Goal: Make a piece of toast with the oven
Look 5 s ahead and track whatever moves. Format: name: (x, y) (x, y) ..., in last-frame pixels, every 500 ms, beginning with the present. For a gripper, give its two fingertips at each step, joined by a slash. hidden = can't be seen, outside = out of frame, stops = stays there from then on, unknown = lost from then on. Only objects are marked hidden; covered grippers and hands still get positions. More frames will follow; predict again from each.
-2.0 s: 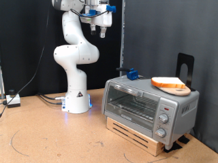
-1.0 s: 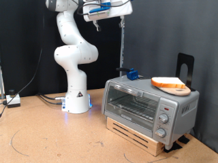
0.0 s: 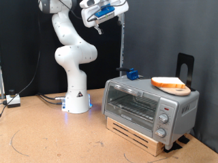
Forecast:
glass oven door with handle: (131, 107) (131, 107) (131, 107) (131, 107) (131, 107) (131, 107) (131, 107) (130, 108) (129, 109) (126, 111) (123, 114)
gripper: (102, 33)/(118, 25) (100, 41)/(113, 34) (105, 52)/(118, 43) (108, 67)/(122, 59) (111, 67)/(123, 57) (109, 81)/(121, 72) (106, 89)/(119, 81) (107, 94)/(119, 86) (101, 96)/(115, 88) (94, 101)/(110, 94) (91, 106)/(108, 99)

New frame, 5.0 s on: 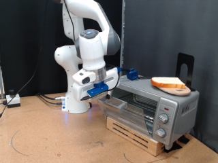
glass oven door with handle: (123, 114) (120, 117) (118, 121) (116, 124) (114, 129) (113, 134) (113, 136) stops
gripper: (91, 106)/(108, 99) (88, 111)/(105, 104) (83, 119)/(101, 112) (81, 126)/(100, 120) (80, 137)/(99, 130) (77, 145)/(96, 139) (66, 148)/(86, 144) (63, 146)/(83, 140) (72, 132)/(90, 120) (78, 111)/(92, 96) (88, 102)/(99, 85)

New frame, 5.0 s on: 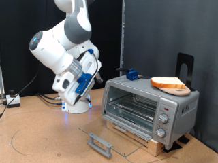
gripper: (88, 102)/(99, 85) (110, 84)/(111, 67) (116, 76)/(115, 60) (126, 57)/(116, 46) (130, 51)/(118, 43) (136, 46)/(124, 41) (138, 45)/(128, 41) (134, 46)/(124, 43) (131, 55)/(122, 51) (131, 57)/(123, 53) (133, 62)/(124, 59)

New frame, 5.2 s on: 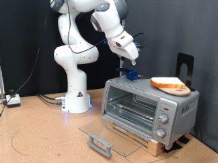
black-handled fork with blue grip block: (133, 74) (133, 74) (133, 74) (133, 74) (133, 74) (133, 74) (134, 73) (134, 67) (131, 65) (121, 67) (108, 68)
gripper: (133, 64)/(124, 60) (132, 68)/(124, 63) (134, 71)/(125, 67) (136, 75)/(127, 70) (137, 77)/(129, 72) (137, 77)/(130, 73) (136, 76)/(132, 73) (138, 68)/(133, 65) (135, 66)/(131, 64) (121, 68)/(119, 66) (109, 70)/(108, 68)

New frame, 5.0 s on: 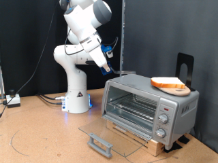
black-handled fork with blue grip block: (108, 68) (111, 73) (118, 76) (127, 78) (132, 74) (139, 76) (146, 78) (152, 80) (151, 79) (145, 73) (131, 73)
slice of bread: (168, 83) (168, 83) (168, 83) (168, 83) (168, 81) (169, 82) (172, 83) (175, 81) (174, 78) (168, 71) (154, 71)
gripper: (109, 70)/(108, 68) (109, 75)/(108, 72) (119, 79)/(117, 75) (127, 80)/(126, 77) (133, 76)/(131, 73) (139, 77)/(137, 75) (147, 80)/(145, 77) (154, 81)/(151, 79) (153, 81)/(151, 79) (144, 73)/(143, 71) (134, 76)/(133, 74)

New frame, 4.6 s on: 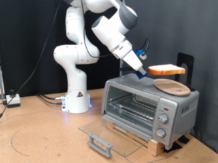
black-handled fork with blue grip block: (143, 72) (128, 73) (111, 73) (93, 70) (85, 73) (79, 83) (76, 95) (85, 100) (102, 103) (108, 107) (112, 105)
slice of bread: (166, 70) (151, 71) (136, 72) (117, 71) (109, 75) (103, 84) (100, 96) (108, 100) (124, 104) (129, 106) (131, 106)
gripper: (144, 73)/(142, 71) (130, 76)/(129, 74) (113, 74)/(113, 72) (92, 72)/(95, 70) (84, 72)/(87, 70) (78, 87)/(77, 84) (76, 97)/(73, 93) (85, 103)/(80, 101) (105, 105)/(99, 103) (112, 109)/(105, 107) (115, 107)/(108, 106)

